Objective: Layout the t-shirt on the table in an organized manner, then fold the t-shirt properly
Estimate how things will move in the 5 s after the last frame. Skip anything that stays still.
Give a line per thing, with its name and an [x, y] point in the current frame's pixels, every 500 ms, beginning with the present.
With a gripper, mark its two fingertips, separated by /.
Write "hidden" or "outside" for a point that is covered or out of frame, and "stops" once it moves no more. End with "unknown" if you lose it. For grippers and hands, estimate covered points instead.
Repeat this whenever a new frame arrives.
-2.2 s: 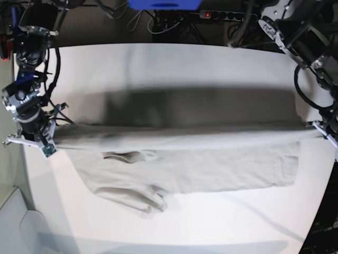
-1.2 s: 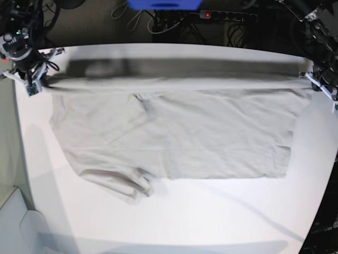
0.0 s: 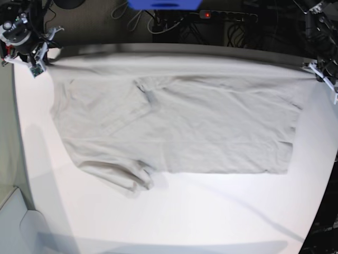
robot's left gripper: [319, 78]/[319, 78] [329, 79]/[314, 78] outside/[320, 96] [325, 137]/[304, 138] [324, 119]/[303, 119] [328, 105]/[307, 106] [326, 128]/[306, 130] [289, 178]/[271, 182] [298, 172]/[280, 178] [291, 161]/[272, 165] [283, 162]/[283, 162]
robot's right gripper: [45, 62]/[45, 63] [56, 56]/[44, 63] [27, 74]/[14, 82] [38, 140]/[25, 144] [83, 165]/[72, 168] [84, 162]/[73, 164] [84, 158]/[83, 158] stops

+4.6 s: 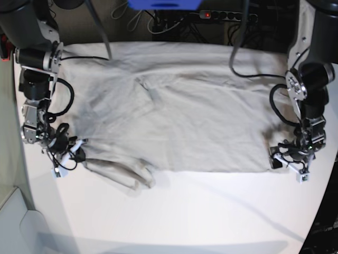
light grey t-shirt: [172, 110] [172, 110] [176, 112] [174, 123] [173, 124] [172, 115] [171, 107] [170, 103] stops
robot's left gripper: [292, 161]/[272, 165] [282, 162]/[281, 162] [290, 158]/[289, 158] [302, 176]/[301, 176] [303, 164]/[303, 164] [308, 158]/[308, 158] [307, 132]/[306, 132] [297, 117]/[297, 117] [301, 110]/[284, 113] stops
robot's right gripper: [85, 157]/[84, 157] [84, 158]/[84, 158] [83, 160]/[82, 161] [68, 175]/[67, 175] [59, 166]/[58, 167] [60, 148]/[59, 148] [57, 124]/[56, 124] [71, 103]/[70, 103] [64, 99]/[51, 104] [58, 120]/[43, 128] [103, 146]/[88, 156]

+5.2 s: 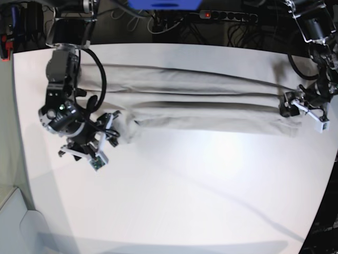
robot's left gripper: [301, 110]/[283, 113] [301, 110]/[283, 113] [301, 110]/[283, 114] [301, 110]/[283, 114] [301, 115]/[283, 119] [302, 116]/[283, 120] [307, 114]/[288, 118] [319, 118]/[302, 124] [305, 126]/[286, 129] [305, 121]/[286, 121] [297, 118]/[279, 118]
robot's right gripper: [115, 144]/[100, 153] [127, 130]/[113, 138] [107, 124]/[107, 124] [90, 95]/[89, 96] [93, 79]/[92, 80] [103, 73]/[93, 76] [96, 71]/[82, 76] [103, 109]/[88, 113] [111, 99]/[98, 103] [113, 99]/[100, 104] [116, 99]/[103, 104]

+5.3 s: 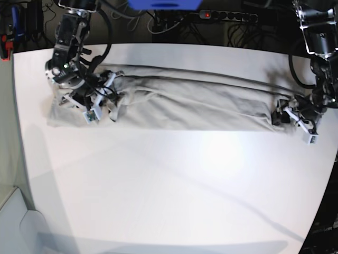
light grey t-shirt: [165, 99] [161, 98] [158, 98] [156, 101] [151, 101] [146, 101] [142, 101] [141, 101] [141, 100] stops
robot's left gripper: [288, 121]/[270, 119] [270, 116]/[268, 116] [292, 129]/[290, 129] [250, 136]/[248, 135] [194, 138]/[192, 138] [168, 130]/[165, 129] [160, 126]/[157, 125] [171, 123]/[150, 118] [200, 141]/[178, 141] [145, 109]/[145, 109] [211, 121]/[211, 121]
robot's right gripper: [116, 99]/[103, 104] [116, 101]/[103, 106] [116, 102]/[103, 107] [116, 105]/[103, 110] [120, 107]/[107, 113] [120, 108]/[107, 114] [120, 108]/[107, 114] [120, 108]/[107, 114] [113, 116]/[100, 123] [112, 118]/[99, 124] [92, 125]/[77, 129]

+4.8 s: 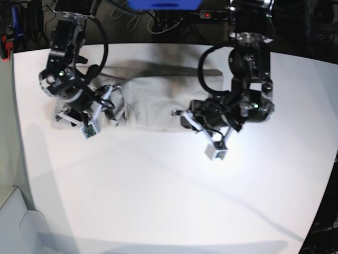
robot's left gripper: [183, 124]/[183, 124] [211, 114]/[211, 114] [211, 113]/[211, 113] [213, 110]/[213, 110] [213, 106]/[213, 106] [213, 104]/[213, 104] [214, 114]/[213, 114] [238, 116]/[238, 116] stops
robot's right gripper: [112, 117]/[99, 124] [66, 116]/[52, 118] [55, 103]/[41, 103] [59, 105]/[37, 106] [81, 95]/[54, 96] [74, 101]/[48, 101] [78, 103]/[53, 102] [78, 104]/[53, 102] [79, 106]/[55, 102] [84, 110]/[66, 107] [81, 105]/[76, 104]

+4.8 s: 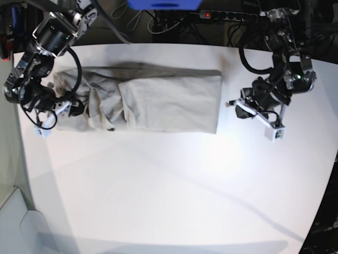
light grey t-shirt: [139, 99] [143, 100] [138, 100] [137, 101] [147, 102] [157, 102] [167, 103] [176, 101] [184, 100] stops
robot's left gripper: [239, 115]/[239, 115] [252, 116]/[252, 116] [272, 92]/[272, 92] [246, 118]/[246, 118] [232, 117]/[232, 117] [227, 115]/[227, 115] [227, 113]/[227, 113] [228, 111]/[228, 111] [247, 107]/[247, 107] [276, 92]/[276, 92] [276, 91]/[276, 92]
robot's right gripper: [83, 108]/[71, 105] [83, 104]/[81, 104] [79, 103]/[77, 102] [72, 114]/[69, 114] [84, 114]/[81, 114] [117, 124]/[114, 125] [161, 121]/[158, 123] [195, 109]/[193, 111] [204, 99]/[202, 101] [205, 99]/[200, 106] [227, 93]/[220, 107]

